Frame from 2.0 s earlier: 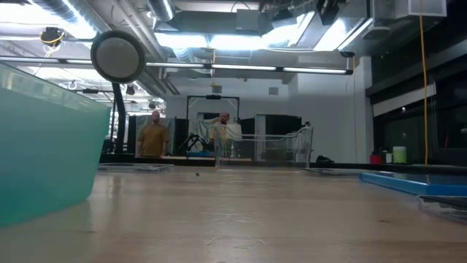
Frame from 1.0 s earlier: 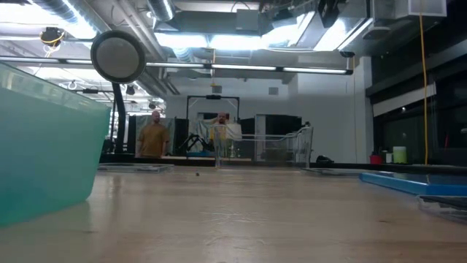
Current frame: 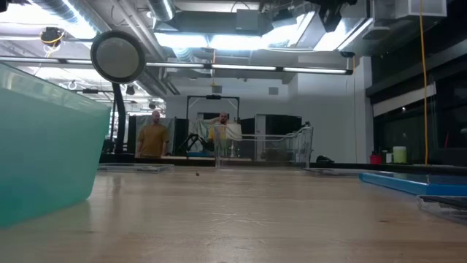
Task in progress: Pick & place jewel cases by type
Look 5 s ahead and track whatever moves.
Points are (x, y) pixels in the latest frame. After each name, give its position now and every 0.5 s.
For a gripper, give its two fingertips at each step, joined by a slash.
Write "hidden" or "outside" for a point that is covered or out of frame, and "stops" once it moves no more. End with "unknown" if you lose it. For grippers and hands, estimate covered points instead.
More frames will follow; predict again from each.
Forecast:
robot's left gripper: outside outside outside outside outside outside outside (70, 14)/outside outside outside outside
robot's right gripper: outside outside outside outside outside outside (299, 1)/(299, 2) (339, 56)/(339, 57) (452, 122)/(452, 122) outside outside

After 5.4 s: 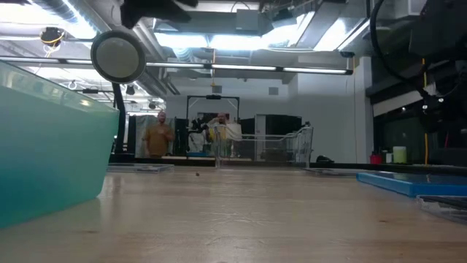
blue jewel case: (416, 184) (401, 184) (380, 183) (360, 182) (343, 182) (337, 181) (329, 180) (315, 175) (301, 163) (296, 150) (280, 140)
robot's left gripper: (190, 22)/(195, 8) (197, 68)/(206, 57) (196, 124)/(210, 115) (245, 147)/(264, 129) (262, 175)/(284, 152) (261, 179)/(284, 155) (252, 183)/(278, 166) (256, 174)/(281, 156) (273, 134)/(296, 111) (261, 147)/(280, 133) (270, 129)/(271, 127)
robot's right gripper: outside outside (425, 190)/(425, 190) (394, 191)/(394, 191) (382, 188)/(382, 188) (376, 186)/(376, 186) (356, 180)/(356, 180) (350, 184)/(350, 184) (340, 179)/(340, 179) stops

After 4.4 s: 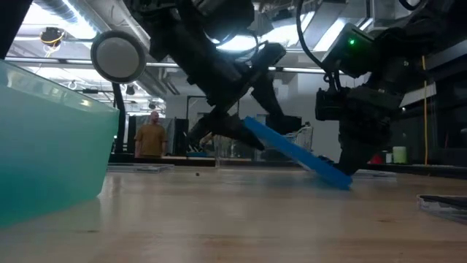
blue jewel case: (298, 152) (290, 143) (240, 105) (209, 40) (204, 9) hidden hidden hidden hidden hidden hidden
robot's left gripper: (262, 147)/(284, 128) (273, 132)/(275, 130) (216, 91)/(217, 90) (198, 16)/(199, 14) outside outside outside outside outside outside outside
robot's right gripper: (338, 178)/(338, 178) (338, 177)/(338, 177) (339, 171)/(339, 171) (329, 162)/(329, 162) (307, 139)/(307, 140) (286, 113)/(286, 114) (286, 114)/(286, 114) (284, 116)/(284, 116) (282, 117)/(282, 117) (282, 117)/(282, 117) (278, 111)/(278, 111)

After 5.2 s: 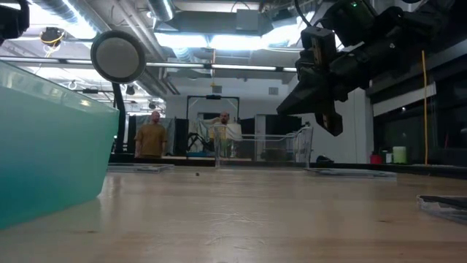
blue jewel case: hidden hidden hidden hidden hidden hidden hidden (22, 2) (28, 12) (29, 31) (25, 45)

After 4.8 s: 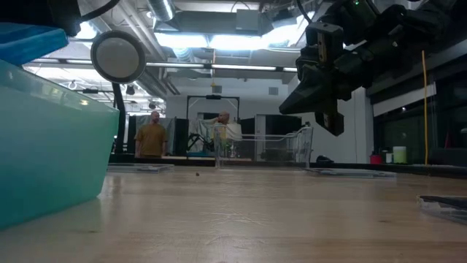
blue jewel case: (28, 42) (21, 53) (18, 75) hidden hidden hidden hidden hidden hidden hidden hidden
clear jewel case: (447, 207) (447, 207) (447, 207) (447, 207) (447, 207) (447, 207) (437, 206) (393, 197) (331, 182) (314, 179) (314, 179)
robot's left gripper: outside outside outside outside outside outside outside outside (174, 28)/(178, 18) (189, 49)/(198, 40) (218, 95)/(228, 84)
robot's right gripper: (280, 109)/(280, 109) (281, 108)/(281, 109) (281, 108)/(281, 109) (281, 108)/(281, 108) (380, 47)/(379, 47) outside outside (393, 186)/(392, 186) (305, 173)/(305, 173) (273, 114)/(273, 115) (376, 150)/(376, 150)

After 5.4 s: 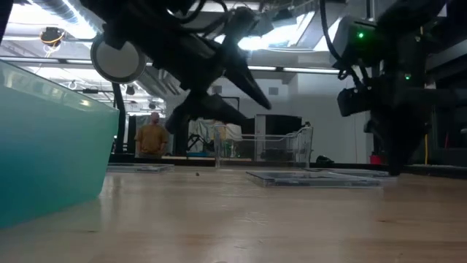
clear jewel case: (314, 179) (314, 179) (314, 179) (322, 179) (320, 179) (317, 169) (309, 148) (312, 139) (309, 137) (295, 150) (279, 167)
robot's left gripper: (252, 125)/(267, 108) (228, 154)/(254, 133) (238, 178)/(264, 157) (254, 185)/(279, 159) (257, 181)/(281, 156) (262, 162)/(283, 138) (272, 120)/(290, 93) (279, 101)/(296, 74) (283, 98)/(300, 70) (290, 91)/(303, 66) (225, 152)/(241, 140)
robot's right gripper: (395, 173)/(395, 173) (370, 176)/(370, 176) (371, 184)/(371, 184) (355, 180)/(355, 180) (353, 179)/(353, 179) (354, 180)/(354, 180) (353, 180)/(353, 180) (347, 178)/(347, 178) (345, 187)/(345, 187) (338, 185)/(338, 185) (336, 184)/(335, 184)

